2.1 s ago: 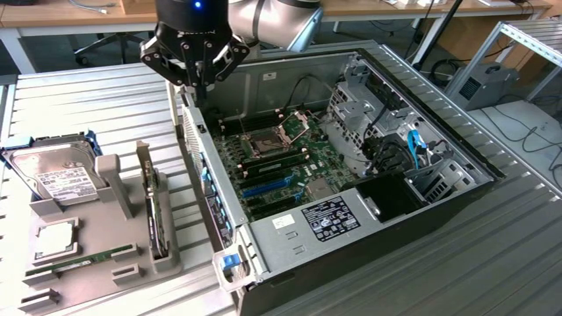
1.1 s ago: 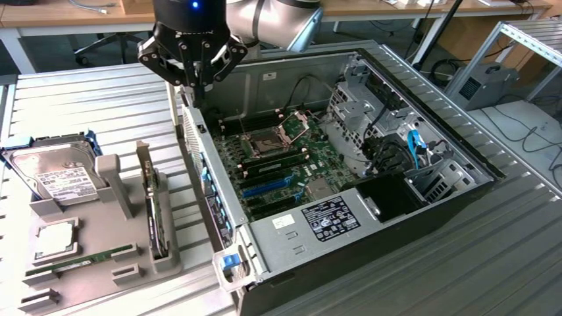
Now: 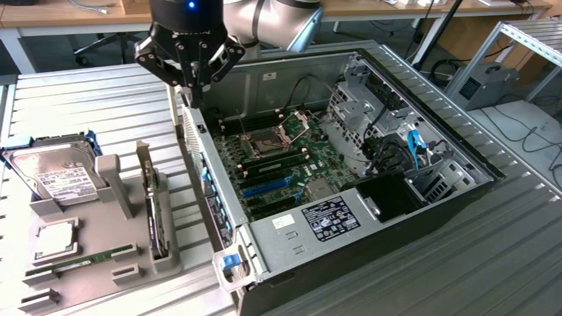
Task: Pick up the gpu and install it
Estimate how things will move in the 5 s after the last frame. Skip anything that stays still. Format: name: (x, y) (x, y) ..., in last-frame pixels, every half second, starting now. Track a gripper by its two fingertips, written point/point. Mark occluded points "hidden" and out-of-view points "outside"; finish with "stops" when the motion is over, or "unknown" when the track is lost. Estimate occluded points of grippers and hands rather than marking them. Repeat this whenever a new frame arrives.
gripper: (198, 104)/(198, 104) (196, 104)/(196, 104) (195, 104)/(195, 104) (194, 104)/(193, 104) (193, 105)/(192, 105) (192, 105)/(191, 105) (190, 105)/(190, 105) (188, 105)/(188, 105) (186, 106)/(185, 106) stops

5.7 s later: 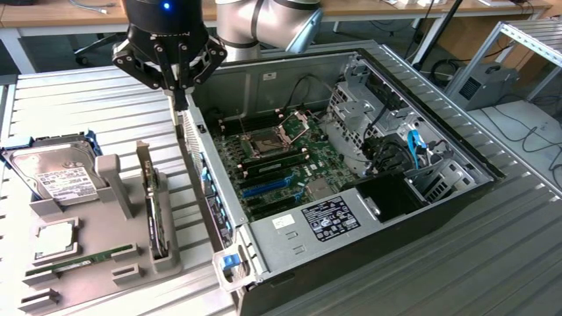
gripper: (182, 106)/(181, 106) (181, 107)/(181, 107) (180, 107)/(180, 107) (179, 107)/(178, 107) (178, 107)/(177, 107) (176, 107)/(176, 108) (175, 108)/(174, 108) (160, 110)/(160, 110) (161, 114)/(160, 114) stops

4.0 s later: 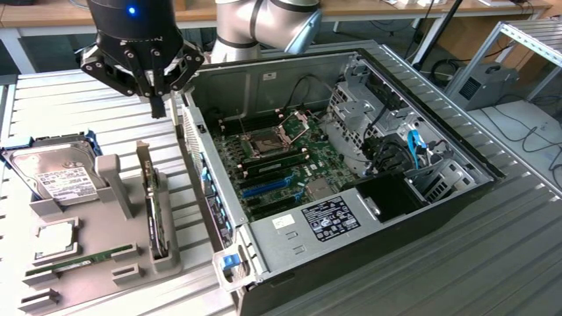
gripper: (161, 114)/(160, 114) (161, 116)/(161, 116) (161, 117)/(161, 117) (162, 118)/(161, 118) (162, 119)/(162, 119) (163, 123)/(163, 123) stops

